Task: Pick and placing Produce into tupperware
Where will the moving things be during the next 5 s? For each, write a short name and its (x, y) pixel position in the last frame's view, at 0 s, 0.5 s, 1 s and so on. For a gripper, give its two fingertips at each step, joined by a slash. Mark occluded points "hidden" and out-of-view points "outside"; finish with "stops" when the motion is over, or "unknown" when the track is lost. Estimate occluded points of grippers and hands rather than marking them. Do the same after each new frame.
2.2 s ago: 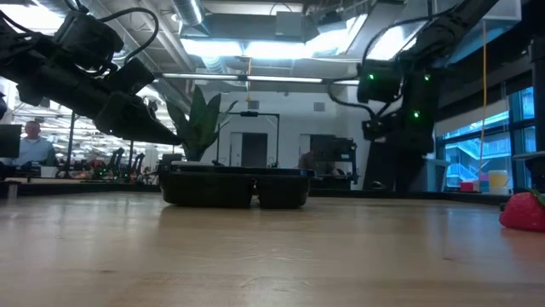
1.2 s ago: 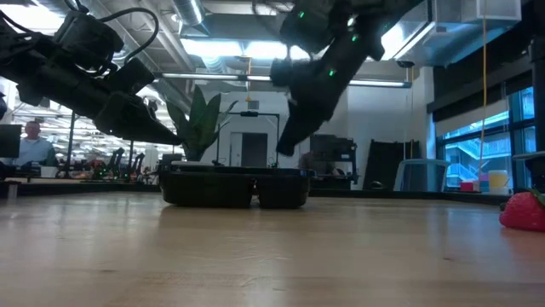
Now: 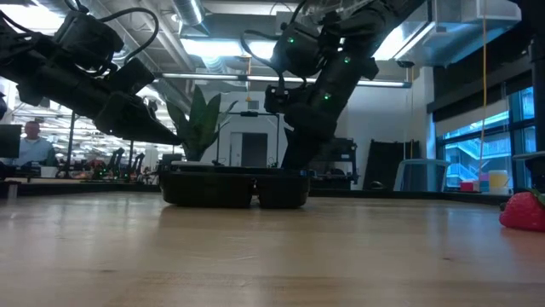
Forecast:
robot's right gripper: (280, 183)/(281, 182) (280, 183)/(281, 182) (279, 183)/(282, 182) (317, 127)/(317, 134) (409, 138)/(418, 145) (481, 197)/(500, 198) (485, 208)/(504, 209) (500, 217)/(519, 216) (507, 222)/(519, 221) (512, 222)/(517, 221) (422, 175)/(424, 177)

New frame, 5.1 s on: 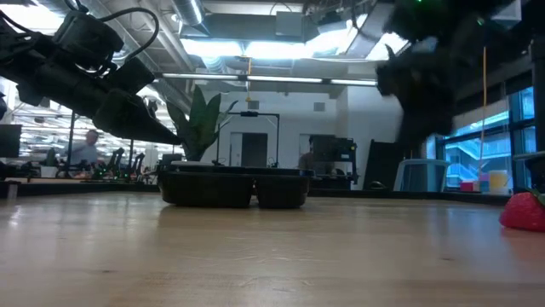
robot's left gripper: (181, 143)/(180, 143) (181, 143)/(180, 143) (181, 143)/(180, 143) (181, 143)/(180, 143) (181, 143)/(180, 143) (181, 143)/(180, 143) (181, 144)/(180, 143) (176, 152)/(174, 152) (175, 153)/(174, 153) (191, 120)/(189, 117) (175, 86)/(173, 81)
robot's right gripper: (395, 153)/(397, 156) (290, 45)/(290, 49) (228, 119)/(228, 120) (222, 179)/(223, 178) (221, 179)/(222, 178) (220, 179)/(222, 177) (252, 119)/(255, 120) (353, 49)/(351, 63) (507, 140)/(493, 144) outside outside

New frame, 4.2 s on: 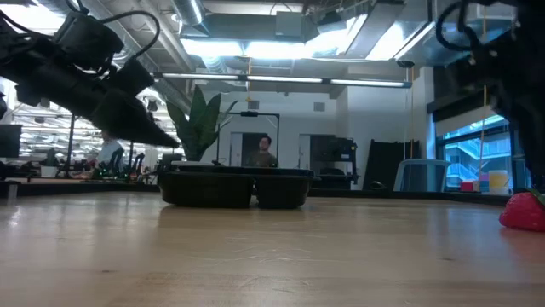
robot's left gripper: (179, 146)/(178, 146) (191, 103)/(189, 99) (164, 77)/(162, 72) (149, 80)/(146, 74) (149, 83)/(146, 77) (149, 83)/(146, 78) (149, 84)/(145, 79) (147, 93)/(143, 87) stops

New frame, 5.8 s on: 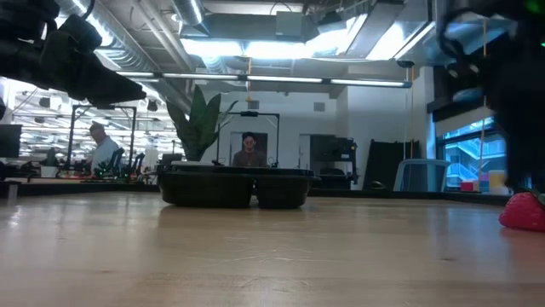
robot's right gripper: (516, 190)/(516, 190) (330, 78)/(330, 81) (241, 81)/(242, 83) (218, 137)/(220, 138) (219, 163)/(220, 163) (215, 161)/(219, 161) (225, 160)/(230, 161) (313, 121)/(311, 127) (457, 161)/(443, 166) (489, 169)/(477, 176) (485, 168)/(479, 179)

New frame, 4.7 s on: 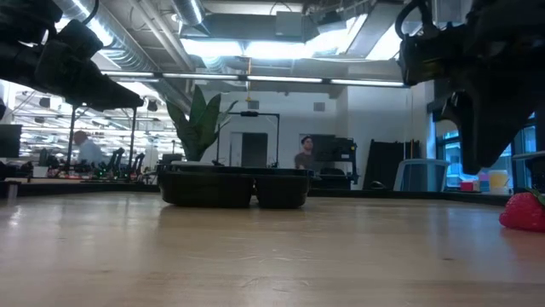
red strawberry: (525, 211) (525, 211) (525, 211) (525, 211) (468, 180) (410, 149) (324, 106) (234, 81) (216, 154) (218, 169) hidden
robot's right gripper: (489, 169)/(476, 177) (499, 178)/(506, 182) (506, 186)/(519, 190) (543, 239)/(543, 231) (543, 241)/outside (451, 187)/(450, 188) (284, 85)/(288, 95) (214, 80)/(222, 87) (207, 159)/(216, 162) (209, 173)/(218, 175) (209, 174)/(219, 175)

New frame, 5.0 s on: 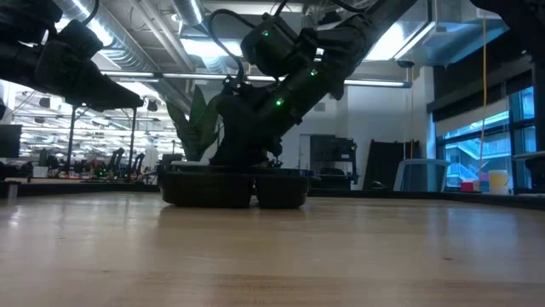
robot's right gripper: (209, 174)/(219, 175) (227, 145)/(235, 149) (368, 152)/(363, 156) outside/(537, 142) outside outside outside outside outside (533, 211)/(502, 203) (283, 96)/(277, 93)

